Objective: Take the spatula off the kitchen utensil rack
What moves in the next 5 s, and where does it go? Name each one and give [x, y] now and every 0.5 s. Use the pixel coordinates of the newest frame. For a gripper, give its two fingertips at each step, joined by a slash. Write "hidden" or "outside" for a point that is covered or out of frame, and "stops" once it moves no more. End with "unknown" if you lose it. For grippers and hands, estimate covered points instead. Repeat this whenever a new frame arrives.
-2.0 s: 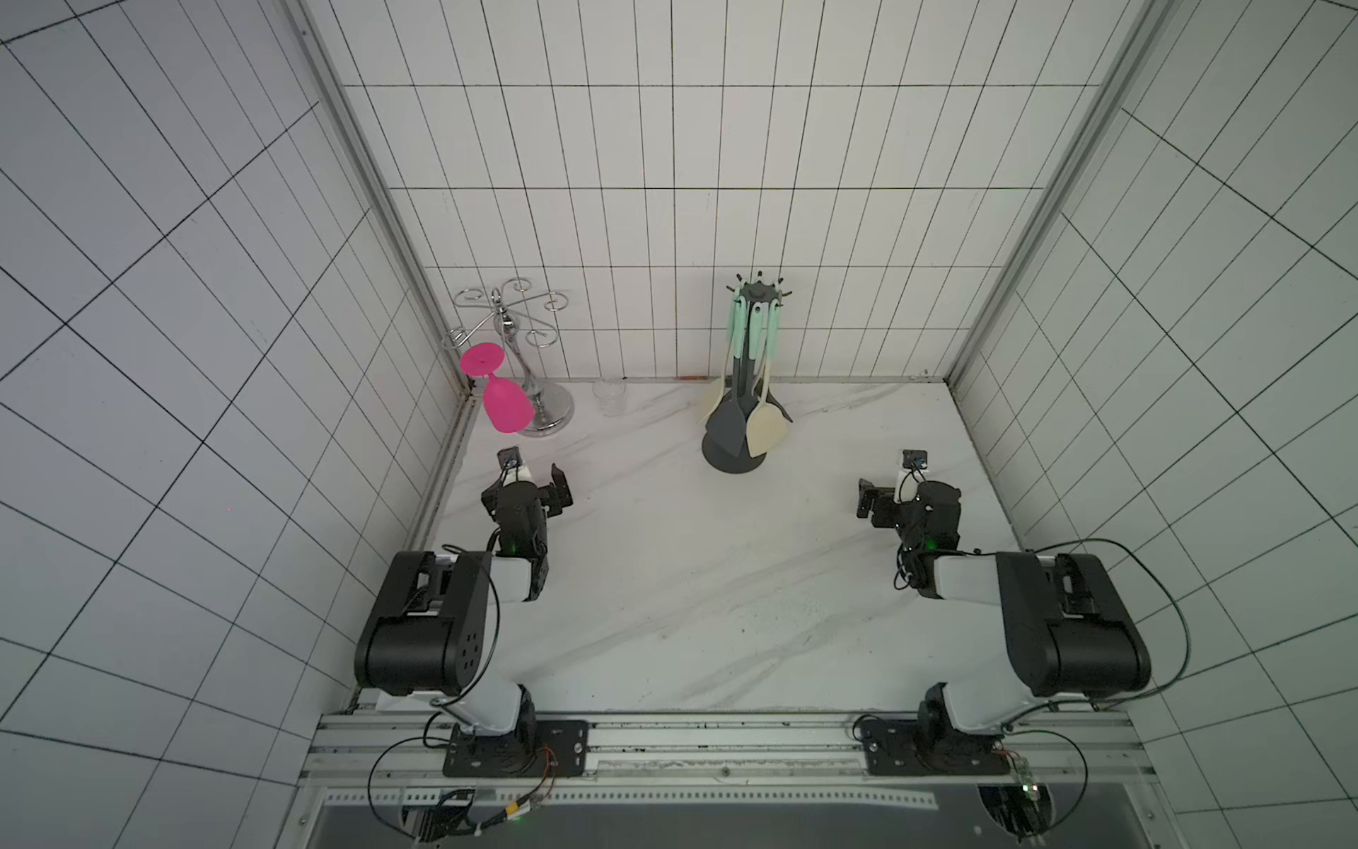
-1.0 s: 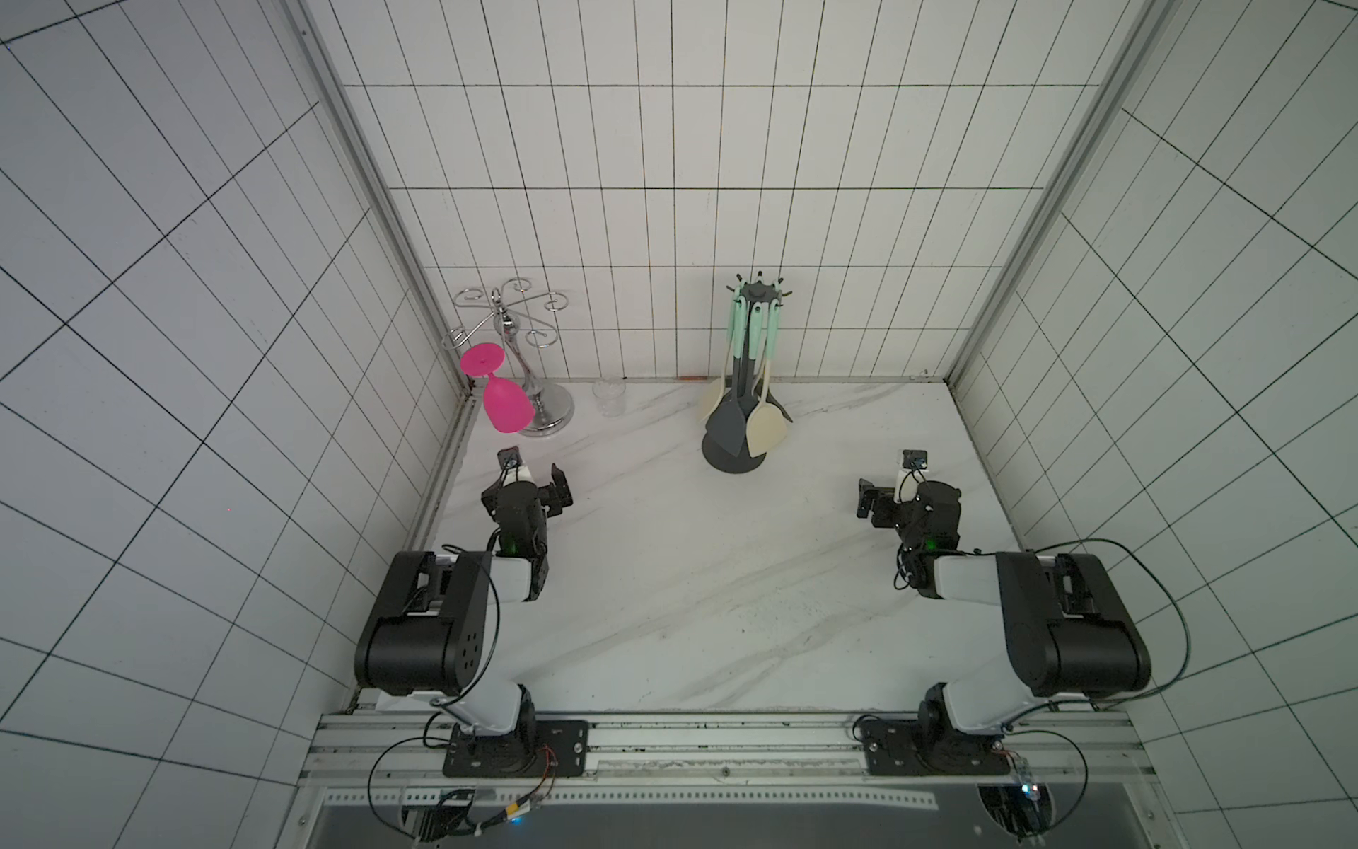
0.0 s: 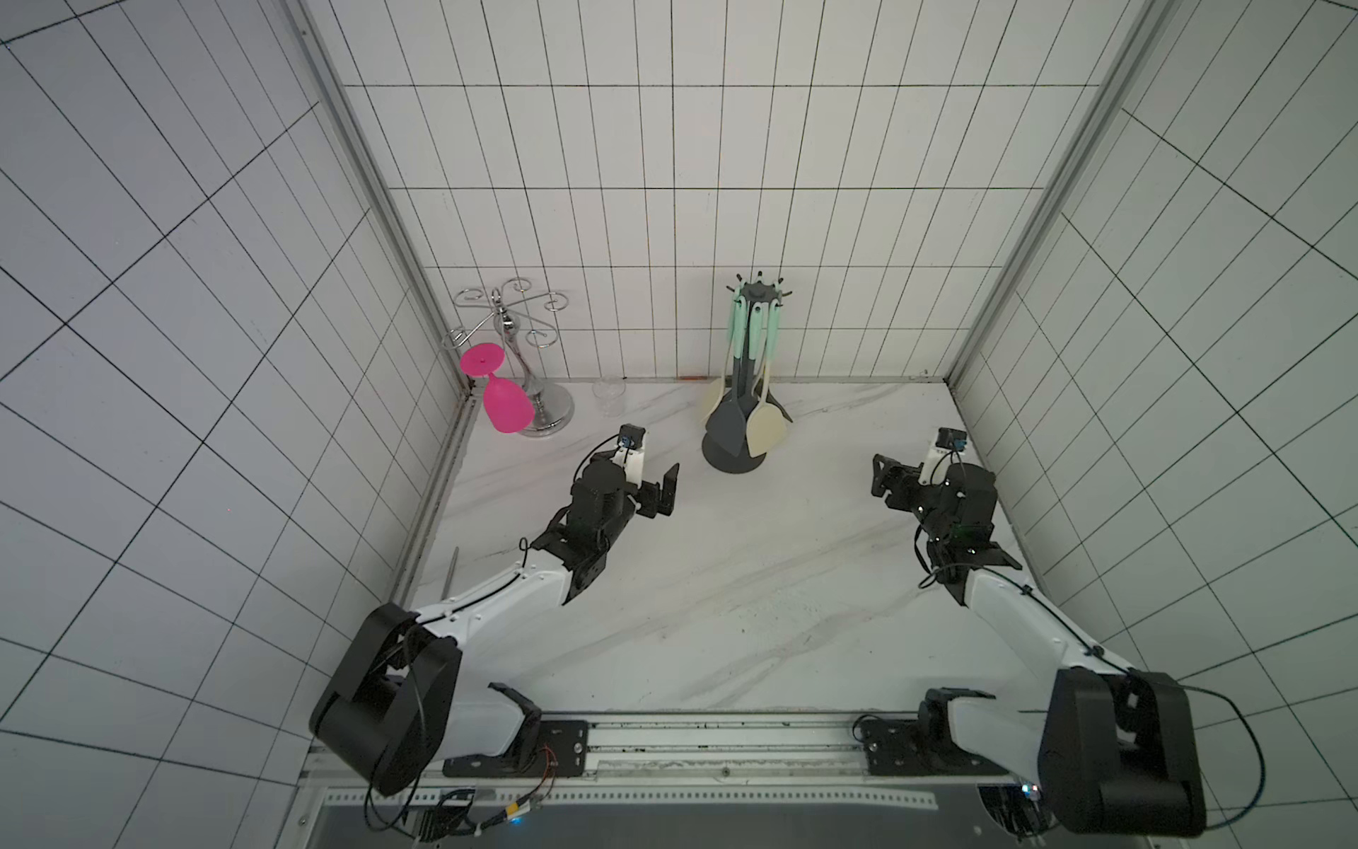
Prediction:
robot's left gripper: [626, 452]/[675, 467] [667, 446]/[713, 458] [686, 433]/[727, 443] [684, 400]/[723, 407] [673, 399]/[707, 401] [675, 391]/[709, 392] [677, 390]/[710, 391] [677, 392]/[710, 393] [681, 383]/[713, 385] [687, 317]/[722, 322] [730, 298]/[763, 307]
robot's right gripper: [875, 458]/[919, 467] [822, 452]/[859, 454] [792, 377]/[818, 378] [752, 364]/[776, 361] [768, 364]/[778, 362] [769, 351]/[787, 349] [765, 354]/[783, 351] [773, 347]/[788, 344] [782, 356]/[799, 354] [745, 364]/[769, 362] [752, 357]/[767, 355]

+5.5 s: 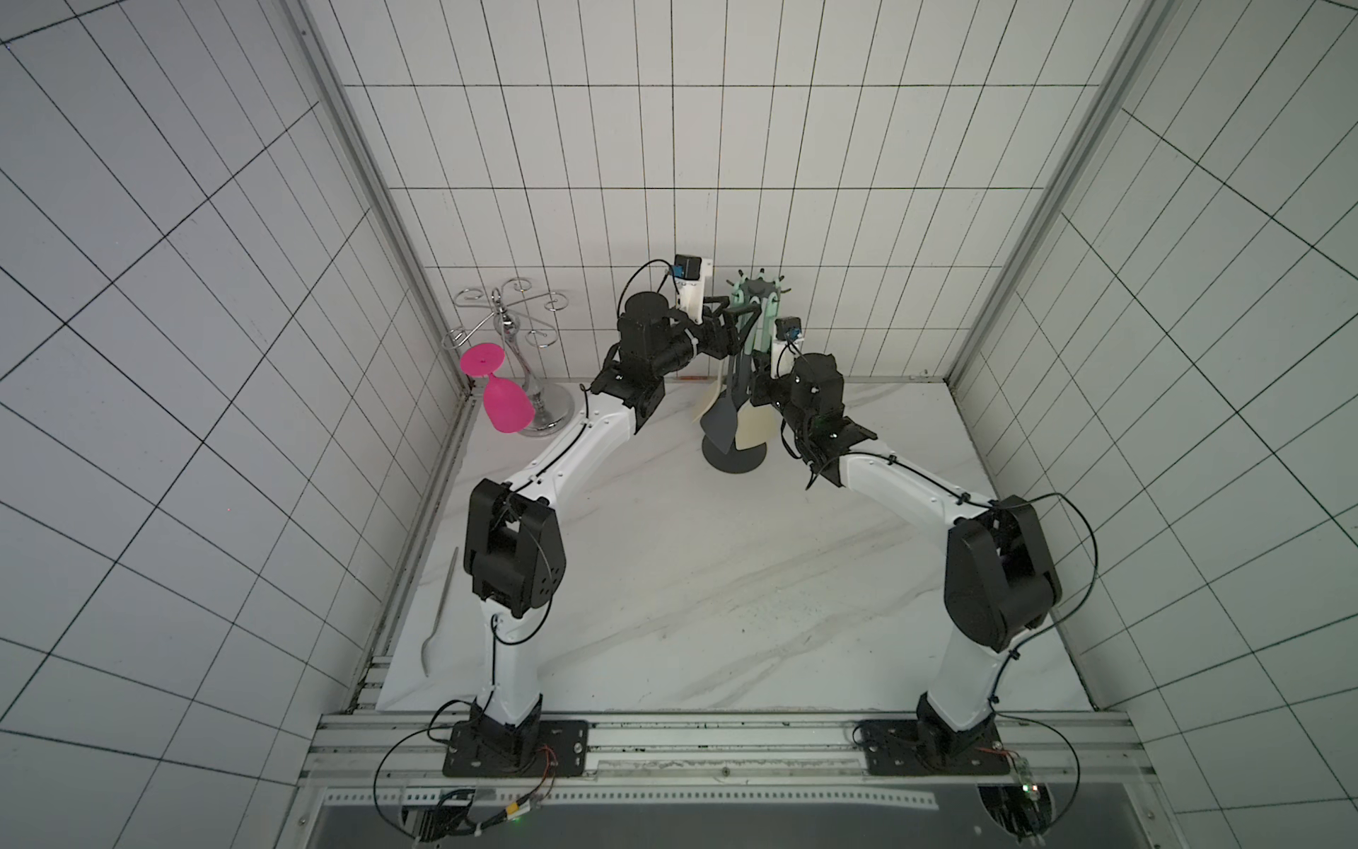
cream spatula with mint handle: [757, 388] [766, 394] [774, 399] [781, 404] [802, 408] [811, 411] [797, 405] [794, 404] [790, 404] [774, 400] [772, 394]
robot's left gripper: [732, 300]/[761, 309] [733, 303]/[761, 311] [731, 306]/[759, 313] [732, 308]/[759, 315] [733, 313]/[760, 321] [740, 325]/[768, 334] [740, 327]/[768, 336] [743, 332]/[770, 341] [735, 308]/[761, 318] [756, 288]/[788, 301] [755, 288]/[779, 298]
robot's right gripper: [755, 352]/[762, 351] [763, 358]/[770, 357] [766, 360]/[773, 359] [768, 361]/[775, 360] [786, 361]/[793, 360] [791, 362]/[798, 360] [780, 352]/[787, 351] [784, 356]/[791, 354] [783, 362]/[790, 361] [773, 366]/[799, 360] [789, 325]/[808, 323]

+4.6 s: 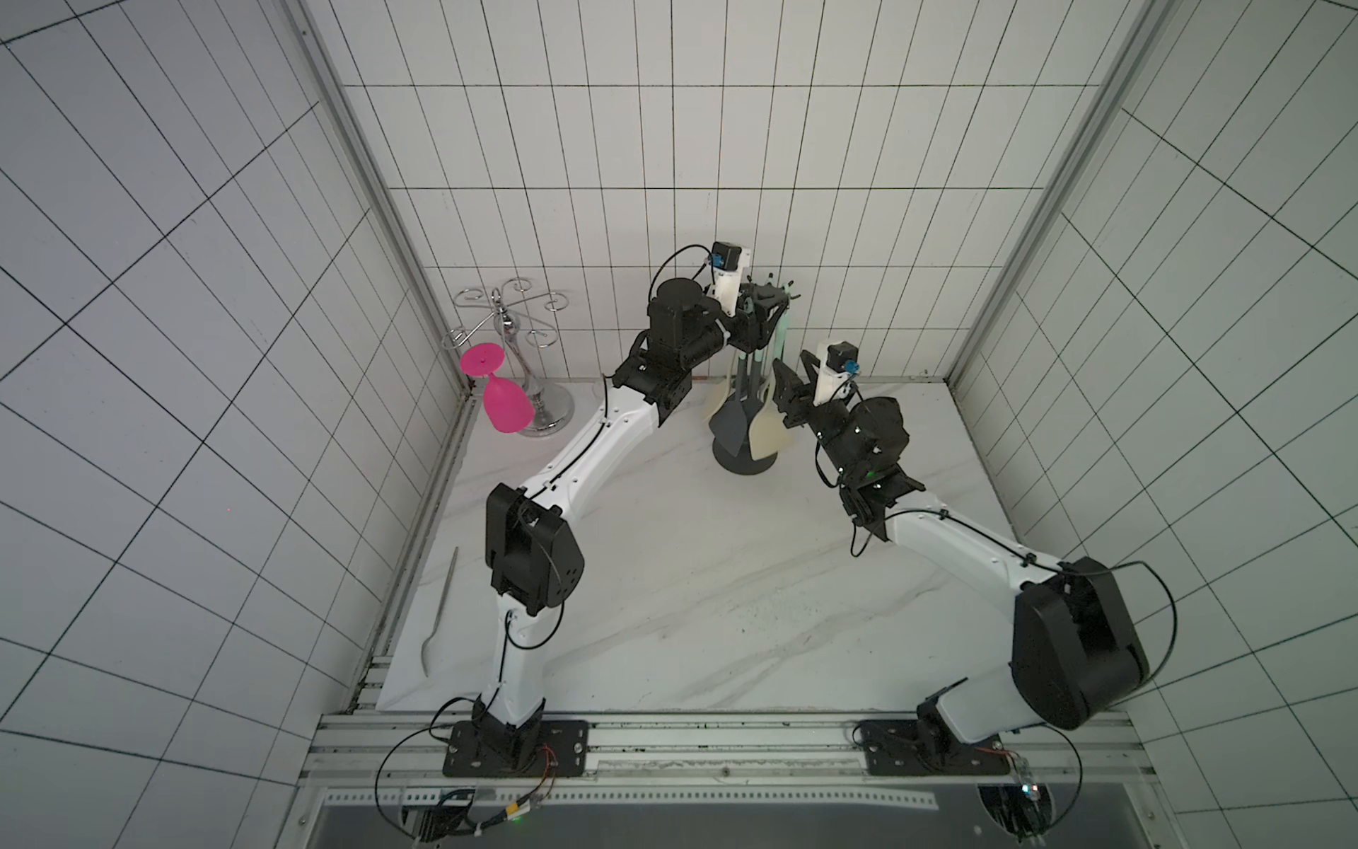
cream spatula with mint handle: [770, 399] [772, 394] [770, 393] [767, 392] [773, 392] [796, 408] [821, 465] [795, 500] [789, 507] [738, 504] [652, 509]
robot's left gripper: [756, 287]/[787, 300] [756, 289]/[778, 298] [757, 288]/[776, 296] [758, 288]/[776, 296] [758, 289]/[776, 296] [748, 298]/[781, 312] [721, 342]/[757, 361] [781, 469]/[816, 498] [808, 470]/[813, 474] [754, 459]/[756, 460] [662, 461]/[664, 461]
robot's right gripper: [775, 361]/[802, 354] [785, 319]/[804, 317] [773, 319]/[795, 316] [773, 320]/[781, 318] [792, 310]/[802, 309] [822, 326]/[833, 326] [847, 377]/[858, 378] [831, 410]/[841, 413] [835, 420]/[844, 425] [818, 399]/[845, 412] [781, 420]/[801, 433]

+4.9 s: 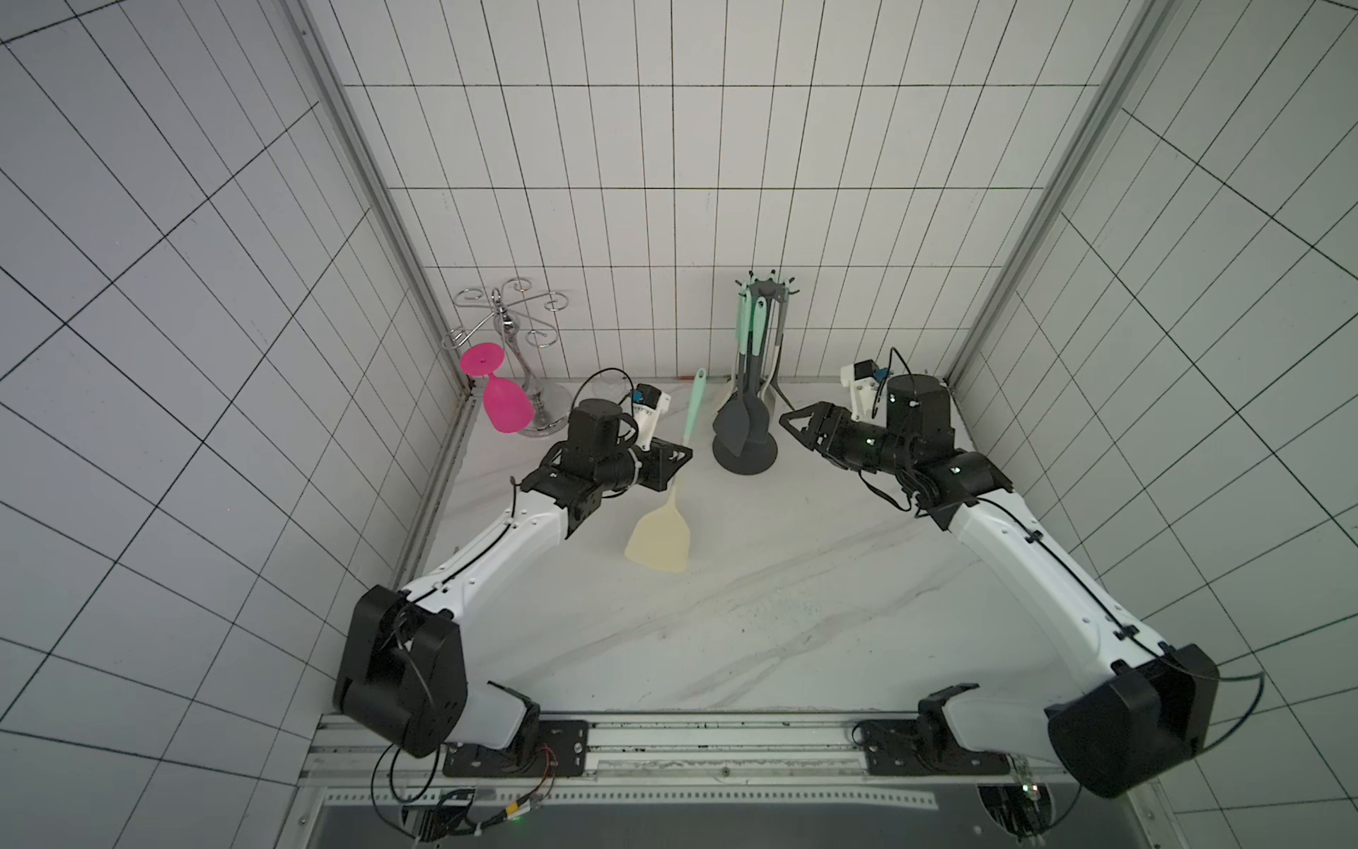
cream spatula with mint handle: [671, 499] [600, 534] [560, 549] [528, 560] stops
robot's left gripper: [692, 455]/[693, 455] [589, 519]/[591, 519] [534, 533]/[536, 533] [540, 533]/[546, 533] [537, 529]/[558, 531] [528, 501]/[554, 501] [530, 511]/[555, 511] [520, 512]/[544, 512] [517, 498]/[543, 498] [632, 387]/[663, 395] [708, 302]/[737, 308]
robot's right gripper: [781, 419]/[802, 432] [785, 445]/[807, 455] [780, 472]/[802, 481] [779, 472]/[802, 481] [779, 473]/[802, 481] [778, 478]/[802, 486] [768, 478]/[793, 485] [769, 477]/[793, 485] [771, 469]/[797, 475] [791, 384]/[809, 387] [780, 338]/[799, 341]

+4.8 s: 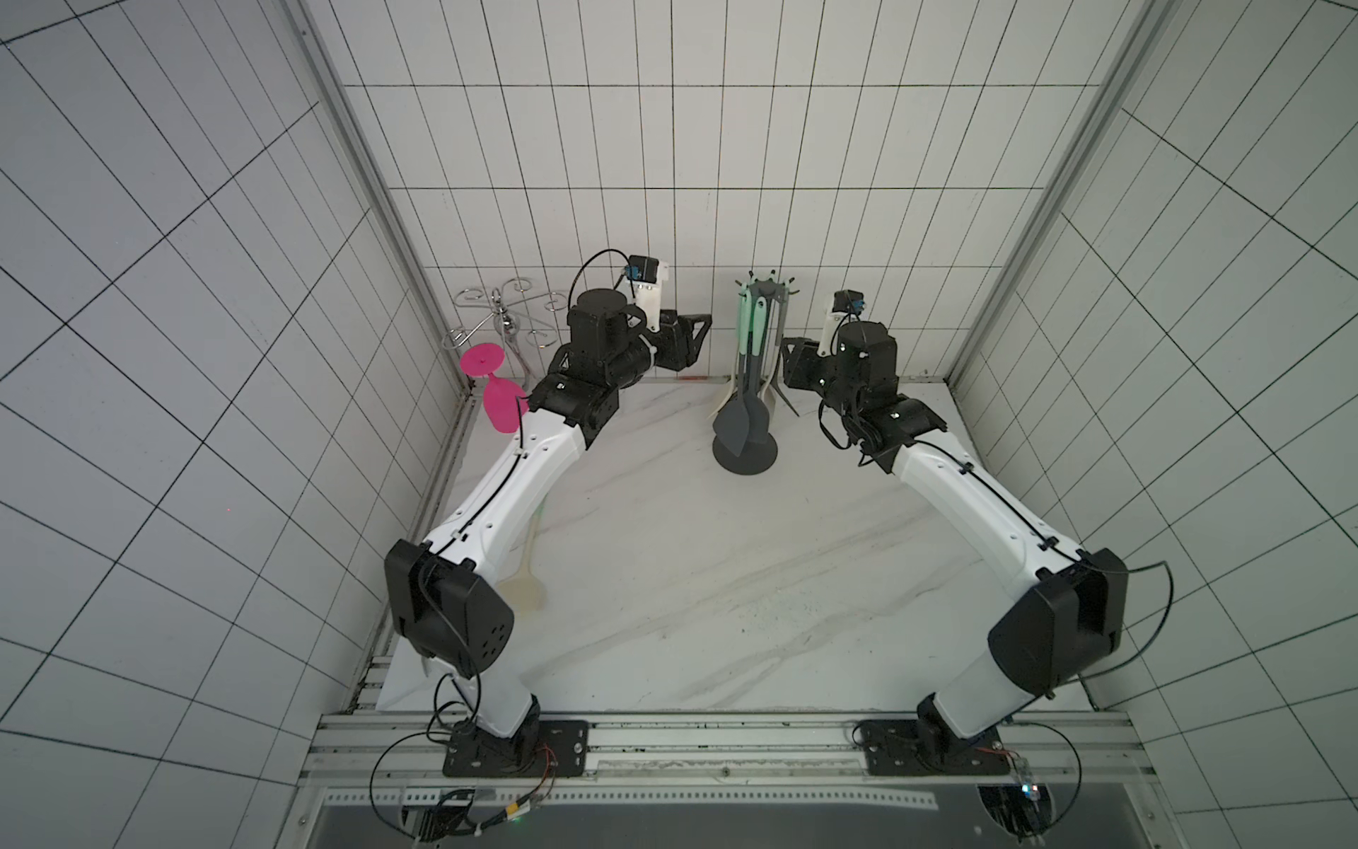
cream spatula with grey handle: [770, 367] [770, 367] hidden hidden hidden [781, 357] [794, 353] [808, 349] [820, 352] [828, 406] [817, 470]
robot's left gripper: [680, 316]/[710, 322] [729, 290]/[757, 296] [738, 283]/[765, 288] [742, 290]/[768, 295] [745, 293]/[769, 297] [743, 291]/[767, 295] [741, 289]/[764, 292] [736, 288]/[758, 291] [735, 295]/[758, 298] [728, 310]/[759, 315] [702, 349]/[736, 360]
robot's right gripper: [785, 342]/[804, 345] [781, 333]/[800, 336] [777, 321]/[799, 325] [771, 315]/[790, 316] [783, 318]/[788, 317] [791, 322]/[796, 322] [795, 324]/[801, 324] [803, 327]/[809, 325] [835, 297]/[841, 298] [856, 346]/[862, 346] [832, 422]/[837, 422]

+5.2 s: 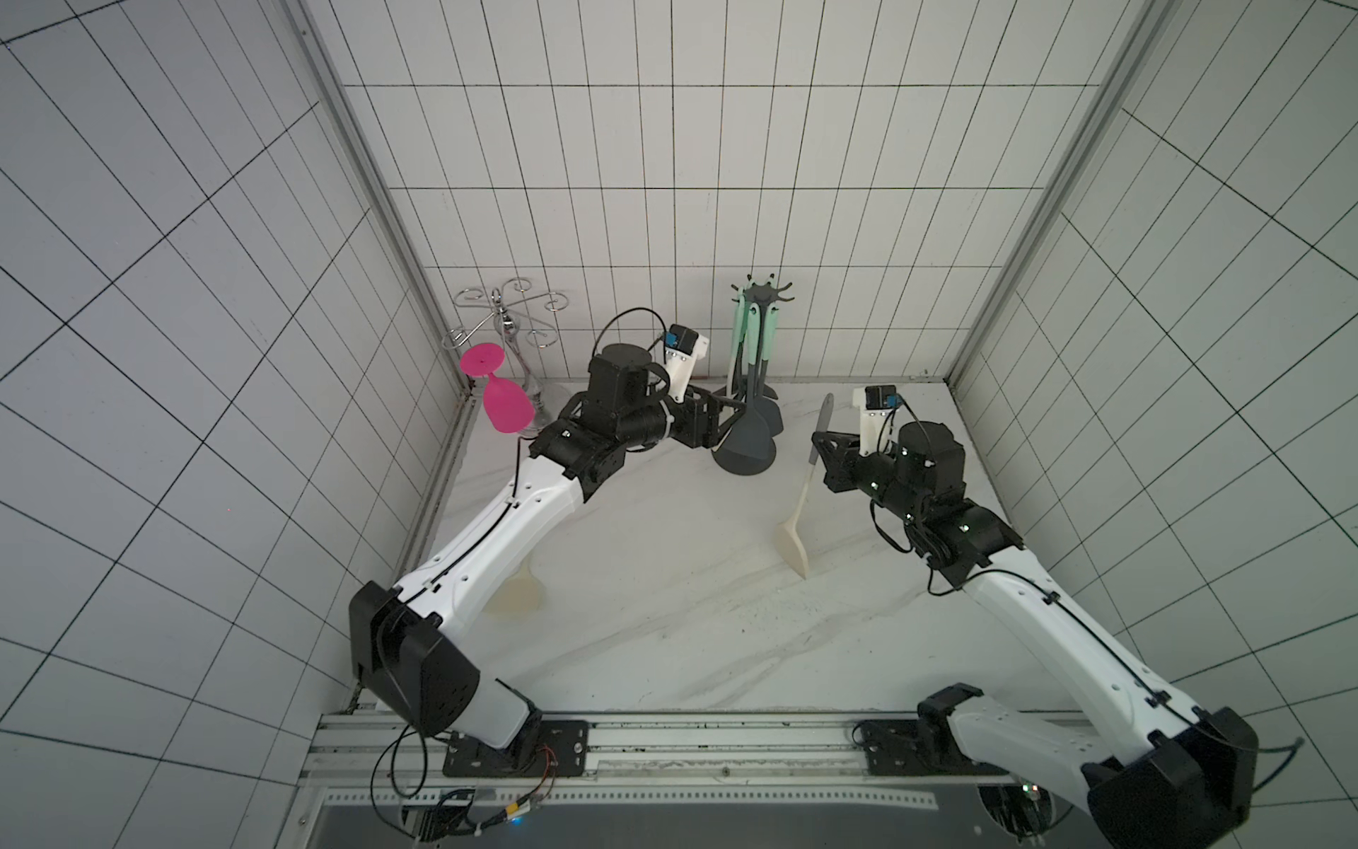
cream spatula with grey handle: [806, 495] [774, 542] [773, 545] [763, 553] [731, 561] [718, 563] [714, 564] [710, 565] [699, 571] [685, 558] [605, 545]
robot's left gripper: [712, 395]/[744, 408] [743, 433]/[775, 438] [753, 453]/[778, 453] [728, 437]/[730, 438] [714, 446]/[716, 447] [704, 440]/[706, 440] [694, 443]/[696, 444] [686, 443]/[688, 443] [681, 445]/[683, 446] [605, 444]/[634, 447] [464, 478]/[514, 457]
robot's right gripper: [814, 437]/[819, 436] [770, 480]/[775, 478] [761, 489]/[765, 486] [747, 493]/[764, 480] [731, 523]/[744, 516] [707, 530]/[724, 519] [697, 533]/[717, 522] [698, 523]/[719, 514] [680, 527]/[683, 526] [671, 521]/[676, 520] [608, 503]/[613, 504]

